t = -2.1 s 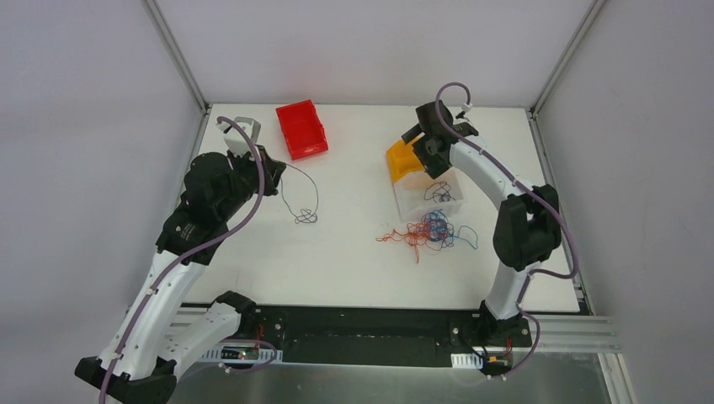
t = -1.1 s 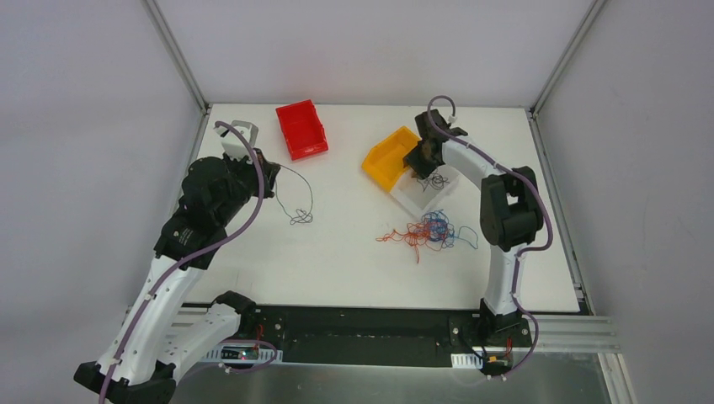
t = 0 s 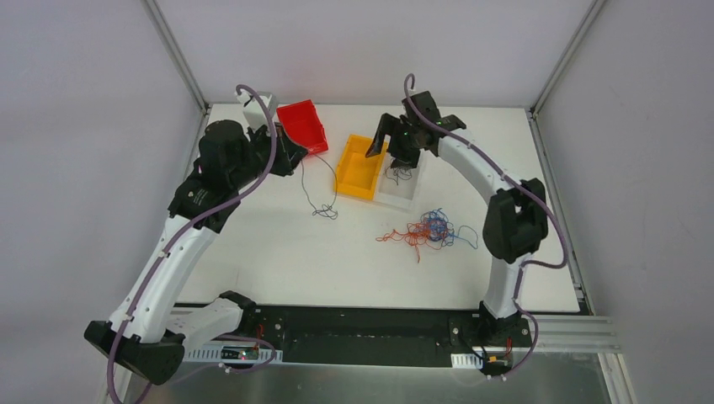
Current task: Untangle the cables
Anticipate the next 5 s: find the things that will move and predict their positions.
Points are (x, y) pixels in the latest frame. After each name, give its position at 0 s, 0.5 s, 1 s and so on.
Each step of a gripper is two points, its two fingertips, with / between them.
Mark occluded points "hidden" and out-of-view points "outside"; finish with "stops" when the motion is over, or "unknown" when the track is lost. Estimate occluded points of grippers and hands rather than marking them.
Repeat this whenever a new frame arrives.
dark purple cable: (320, 194) (364, 169) (393, 154) (399, 168) (397, 177) stops
robot's left gripper: (307, 148)/(308, 148) (357, 121)/(357, 121) (390, 94)/(390, 94) (398, 135)/(398, 135) (399, 152)/(400, 152) (396, 167)/(399, 168) (393, 145)/(412, 154) (395, 174)/(412, 184) (395, 223)/(409, 233) (396, 227)/(408, 240) (398, 238)/(401, 241)
robot's right gripper: (368, 155)/(391, 165) (420, 139)/(443, 151) (443, 143)/(466, 157) (454, 153)/(478, 169) (453, 161)/(476, 176) (453, 167)/(477, 183) (452, 185)/(474, 200) (448, 223)/(463, 235) (458, 230)/(468, 243) (455, 227)/(465, 240) (440, 222)/(453, 235)

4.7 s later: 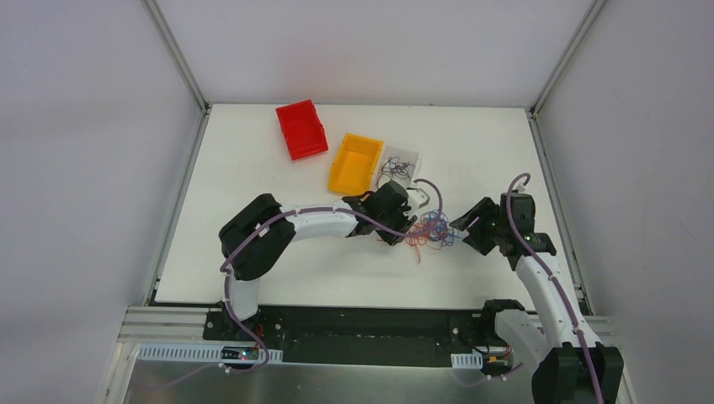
orange cable: (421, 235) (423, 235) (440, 233) (444, 234) (443, 235) (441, 235) (436, 233) (421, 227) (411, 225) (384, 223) (374, 222)
orange cable: (408, 235) (412, 235) (429, 233) (433, 234) (433, 235) (428, 234) (417, 232) (384, 220) (374, 219) (373, 223) (368, 214)
blue cable: (443, 229) (442, 227) (456, 222) (460, 222) (456, 223) (455, 224) (453, 226) (441, 226) (430, 228) (399, 231) (387, 234)
dark purple cable: (437, 228) (438, 228) (455, 225) (460, 225) (457, 226) (455, 227) (452, 228) (436, 230) (424, 231) (393, 229) (381, 232)
robot's left gripper: (399, 234)/(403, 239) (398, 240)/(398, 240) (385, 228)/(385, 228) (379, 220)/(395, 235) (396, 231)/(408, 247) (405, 238)/(409, 243) (382, 236)/(383, 236) (332, 210)/(333, 210) (330, 210)/(331, 210) (357, 208)/(358, 209) (355, 186)/(356, 187)
robot's right gripper: (452, 224)/(464, 237) (432, 222)/(443, 232) (459, 219)/(459, 219) (460, 219)/(460, 219) (455, 220)/(455, 220) (455, 220)/(455, 220) (465, 225)/(465, 225) (484, 227)/(484, 227) (477, 214)/(490, 233) (414, 218)/(432, 224) (377, 229)/(397, 220)

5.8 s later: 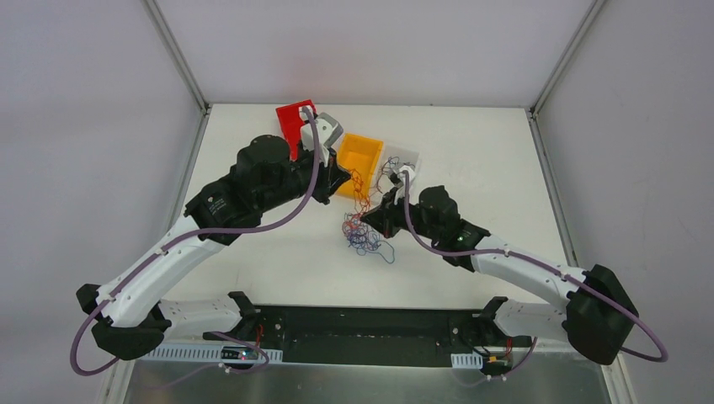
orange cable: (358, 221) (398, 215) (427, 216) (415, 230) (400, 237) (397, 237) (405, 238) (415, 237) (413, 234) (403, 234) (403, 234)
orange cable: (359, 199) (347, 190) (338, 188) (334, 203) (332, 209) (330, 208) (322, 204) (321, 209) (326, 219) stops
blue cable: (367, 239) (389, 226) (403, 221) (397, 225) (392, 227) (391, 228) (394, 228) (404, 231) (403, 232) (390, 231) (390, 231)
dark purple cable: (361, 237) (387, 227) (406, 223) (397, 226) (388, 228) (388, 228) (395, 230) (404, 235) (399, 238) (385, 239) (385, 239)
robot's left gripper: (350, 172)/(351, 172) (270, 147)/(271, 148) (255, 155)/(256, 155) (253, 169)/(254, 169) (284, 173)/(285, 173) (278, 180)/(279, 180) (265, 182)/(266, 182) (246, 185)/(246, 185) (253, 185)/(254, 185) (268, 188)/(269, 188) (270, 189)/(270, 189)
robot's right gripper: (361, 216)/(361, 216) (414, 231)/(414, 231) (470, 225)/(470, 225) (476, 229)/(479, 231) (411, 218)/(437, 225) (373, 209)/(399, 224) (385, 213)/(395, 229) (450, 224)/(452, 231) (474, 229)/(476, 233) (433, 216)/(445, 229) (448, 202)/(470, 221)

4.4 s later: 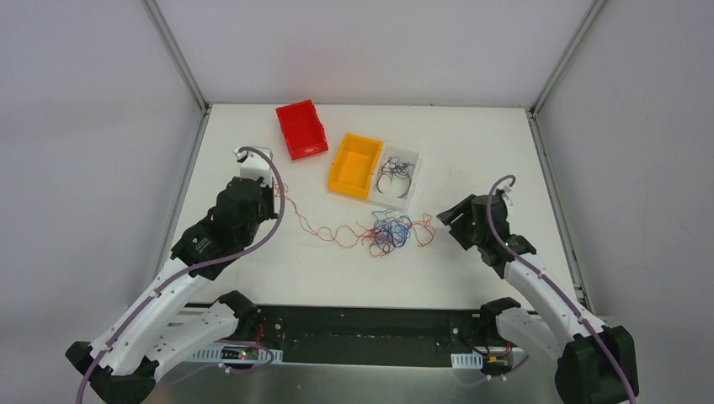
orange cable: (403, 234) (403, 234) (403, 234) (403, 234) (400, 229) (395, 209) (390, 187) (385, 181) (394, 164) (384, 155) (373, 145)
orange cable: (327, 223) (327, 224) (329, 225) (337, 231) (346, 238) (349, 233) (346, 227) (337, 227) (340, 218) stops
blue cable: (390, 231) (390, 231) (390, 232) (390, 232) (390, 230) (392, 225) (388, 221) (373, 224) (380, 207) (377, 205) (379, 194)
dark purple cable: (385, 239) (385, 239) (385, 239) (385, 239) (385, 238) (387, 233) (383, 228) (368, 230) (377, 214) (375, 212) (376, 205)
robot's left gripper: (268, 188)/(268, 188) (269, 188)/(270, 188) (274, 190)/(275, 190) (266, 189)/(296, 197) (307, 208)/(332, 216) (318, 196)/(342, 206) (344, 167)/(363, 184) (379, 173)/(390, 185) (385, 165)/(385, 165) (377, 161)/(377, 162) (380, 157)/(380, 157)
robot's right gripper: (439, 215)/(450, 229) (440, 203)/(462, 221) (410, 222)/(432, 230) (413, 216)/(437, 223) (422, 236)/(422, 236) (409, 138)/(409, 138) (393, 133)/(393, 133) (390, 132)/(390, 132) (405, 168)/(425, 170) (391, 223)/(407, 222) (367, 211)/(388, 209)

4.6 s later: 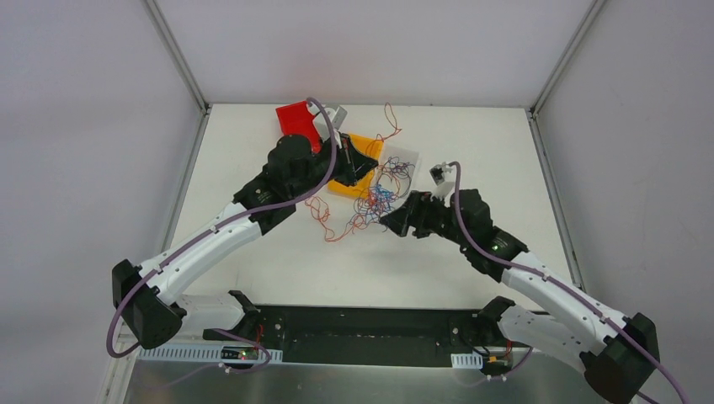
orange cable: (383, 153) (369, 142) (351, 134) (314, 133) (252, 132) (228, 138) (275, 136) (310, 121) (330, 108) (345, 96) (349, 99)
orange cable: (339, 217) (340, 213) (345, 213) (355, 220) (362, 225) (371, 225) stops
blue cable: (377, 203) (379, 190) (388, 185) (405, 201) (421, 220) (432, 227) stops
dark purple cable: (375, 211) (377, 202) (393, 204) (423, 219) (441, 229) (454, 242) stops
robot's left gripper: (378, 160)/(378, 161) (381, 156)/(382, 156) (342, 135)/(343, 135) (260, 121)/(261, 121) (202, 121)/(202, 121) (189, 127)/(189, 127) (252, 122)/(253, 122) (310, 95)/(311, 95) (323, 84)/(324, 84) (327, 82)/(328, 82) (335, 83)/(336, 83)
robot's right gripper: (381, 218)/(399, 216) (375, 208)/(380, 208) (406, 219)/(406, 219) (455, 237)/(455, 237) (480, 243)/(480, 243) (478, 237)/(479, 238) (451, 217)/(470, 228) (447, 214)/(467, 224) stops

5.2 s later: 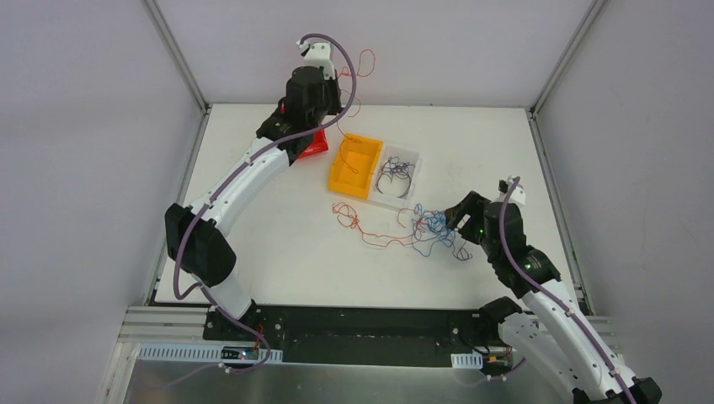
orange cable: (351, 100) (354, 148) (356, 163) stops
orange cable: (373, 225) (373, 225) (373, 225) (373, 225) (373, 225) (372, 225) (371, 226) (377, 230) (386, 234) (392, 236) (394, 237)
dark purple cable: (457, 246) (457, 246) (457, 246) (457, 246) (457, 246) (456, 245) (446, 242) stops
robot's left gripper: (339, 89)/(339, 89) (342, 140)/(342, 140) (349, 159)/(350, 159) (349, 156)/(358, 157) (338, 158)/(358, 162) (326, 204)/(348, 213) (333, 214)/(351, 226) (348, 217)/(364, 229) (368, 219)/(382, 234) (377, 227)/(388, 242) (382, 236)/(390, 251)
robot's right gripper: (447, 211)/(469, 221) (447, 211)/(469, 221) (447, 211)/(468, 221) (448, 214)/(470, 224) (442, 218)/(468, 231) (439, 228)/(462, 240) (429, 233)/(441, 238) (432, 232)/(432, 232) stops

